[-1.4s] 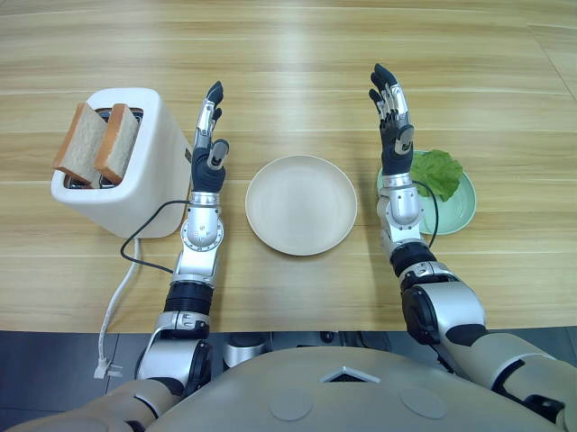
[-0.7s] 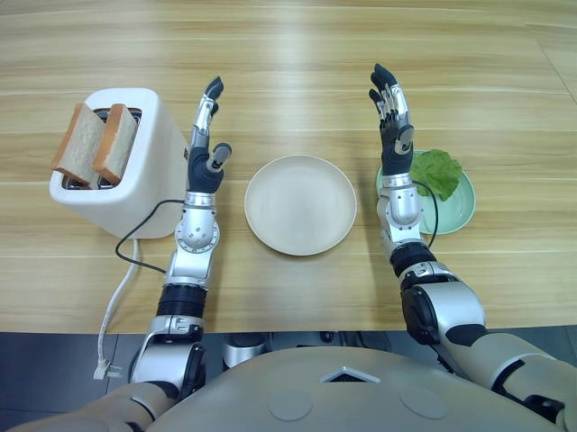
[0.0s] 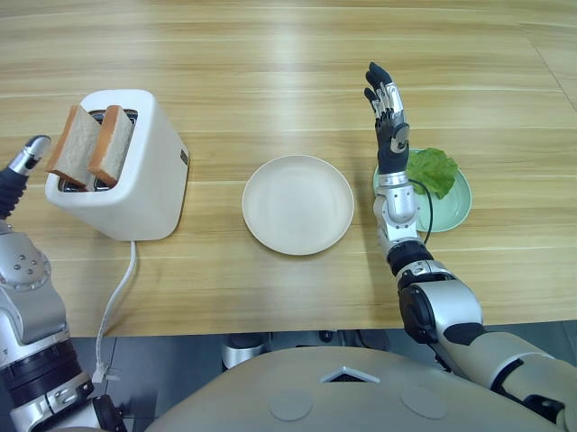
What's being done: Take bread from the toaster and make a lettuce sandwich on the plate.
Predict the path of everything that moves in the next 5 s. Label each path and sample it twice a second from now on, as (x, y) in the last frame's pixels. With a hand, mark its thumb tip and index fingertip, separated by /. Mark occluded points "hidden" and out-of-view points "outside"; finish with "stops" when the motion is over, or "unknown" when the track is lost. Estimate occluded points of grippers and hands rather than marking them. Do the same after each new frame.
white bread slice: (79, 147) (78, 147) (77, 147) (67, 136) (21, 81) (122, 34) (304, 183) (300, 205) stops
left robot hand: (46, 139)/(0, 112) (58, 145)/(20, 125) (69, 152)/(40, 137) (78, 158)/(56, 147) outside (97, 31)/(59, 7) (290, 170)/(285, 153) (292, 191)/(288, 175) (278, 145)/(263, 96) (263, 99)/(239, 16) (246, 99)/(215, 23)
right robot hand: (405, 126)/(371, 63) (405, 126)/(372, 63) (405, 127)/(373, 64) (405, 127)/(373, 64) (402, 128)/(369, 65) (397, 129)/(365, 66) (402, 121)/(372, 59) (401, 121)/(372, 60) (398, 122)/(369, 61) (396, 122)/(366, 62) (422, 135)/(416, 37)

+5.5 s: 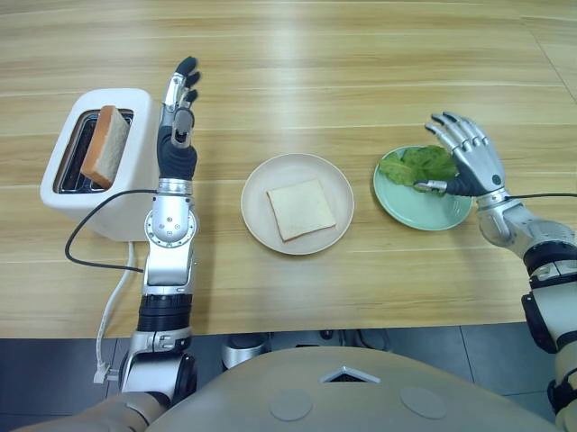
green lettuce leaf: (420, 170) (420, 170) (420, 170) (418, 168) (418, 168) (417, 168) (417, 166) (415, 145) (371, 142) (322, 149) (299, 176)
left robot hand: (185, 112)/(194, 58) (194, 121)/(202, 73) (204, 126)/(211, 80) (212, 130)/(217, 87) (214, 131)/(219, 90) (215, 132)/(220, 91) (216, 132)/(221, 92) (217, 134)/(222, 94) (220, 134)/(223, 96) stops
right robot hand: (415, 185)/(426, 125) (398, 209)/(402, 163) (399, 189)/(408, 141) (416, 183)/(419, 159) (415, 184)/(418, 162) (414, 185)/(416, 165) (418, 182)/(417, 168) (420, 161)/(419, 145) (386, 148)/(383, 132) (346, 144)/(339, 129) (321, 168)/(311, 153)

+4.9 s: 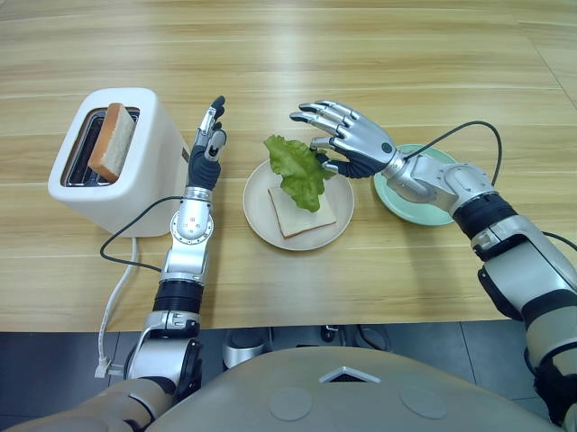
white bread slice: (111, 146) (111, 146) (111, 146) (111, 146) (111, 146) (111, 146) (111, 146) (111, 146) (114, 144) (117, 142) (137, 124)
green lettuce leaf: (299, 171) (296, 195) (303, 198) (308, 200) (304, 203) (300, 205) stops
left robot hand: (222, 132)/(223, 96) (222, 133)/(223, 99) (222, 134)/(222, 100) (222, 135)/(222, 101) (223, 135)/(223, 101) (224, 134)/(224, 102) (130, 111)/(99, 80) (81, 111)/(29, 83) (139, 144)/(94, 123) (133, 142)/(104, 127) (142, 122)/(123, 106)
right robot hand: (322, 164)/(312, 149) (320, 185)/(306, 170) (320, 186)/(306, 172) (319, 189)/(304, 173) (314, 200)/(293, 169) (308, 211)/(282, 166) (334, 175)/(317, 115) (356, 145)/(346, 72) (358, 143)/(350, 68) stops

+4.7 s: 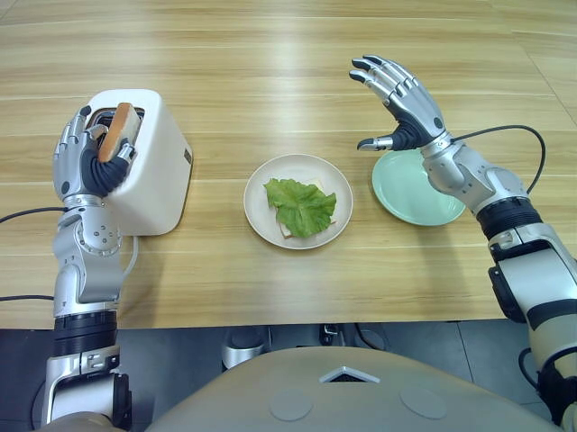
white bread slice: (118, 141) (149, 113) (180, 84) (222, 79) (297, 157) (311, 186) (309, 185) (308, 189) (308, 195) (309, 200) (309, 203)
left robot hand: (126, 141)/(106, 130) (153, 109)/(135, 91) (180, 78)/(163, 52) (218, 67)/(203, 40) (285, 135)/(279, 121) (302, 163)/(298, 153) (306, 162)/(301, 152) (305, 167)/(300, 157) (302, 156)/(296, 140) (298, 117)/(288, 89) (293, 79)/(266, 19)
right robot hand: (357, 147)/(350, 74) (358, 144)/(352, 71) (359, 141)/(354, 67) (368, 137)/(364, 63) (397, 142)/(388, 69) (376, 194)/(345, 134) (358, 232)/(314, 184) (343, 238)/(299, 194) (330, 239)/(291, 201) (334, 238)/(294, 206) (335, 237)/(296, 210)

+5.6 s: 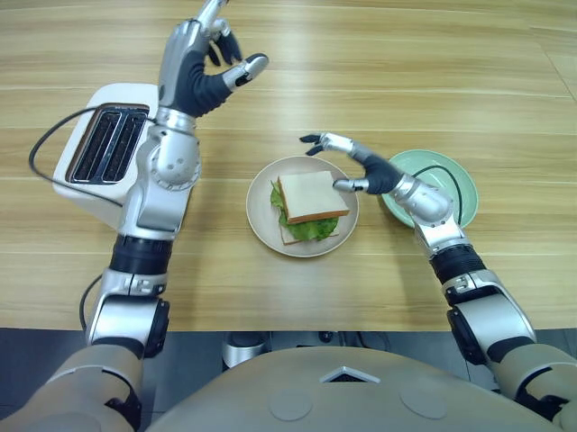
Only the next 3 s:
white bread slice: (305, 216) (305, 216) (305, 216) (300, 199) (302, 168) (302, 158) (302, 158)
white bread slice: (311, 198) (311, 198) (311, 198) (304, 181) (310, 149) (311, 138) (311, 138)
green lettuce leaf: (304, 211) (304, 211) (304, 211) (299, 193) (302, 160) (303, 149) (303, 149)
round beige plate: (301, 208) (301, 208) (301, 208) (295, 191) (301, 158) (301, 148) (301, 148)
left robot hand: (267, 58)/(228, 0) (247, 180)/(255, 166) (269, 300)/(277, 293) (272, 267)/(278, 260) (262, 203)/(267, 196) (257, 181)/(261, 172) (194, 105)/(221, 48)
right robot hand: (334, 185)/(307, 153) (377, 227)/(361, 220) (354, 296)/(343, 293) (335, 259)/(325, 254) (323, 224)/(316, 219) (327, 193)/(320, 185) (421, 107)/(375, 57)

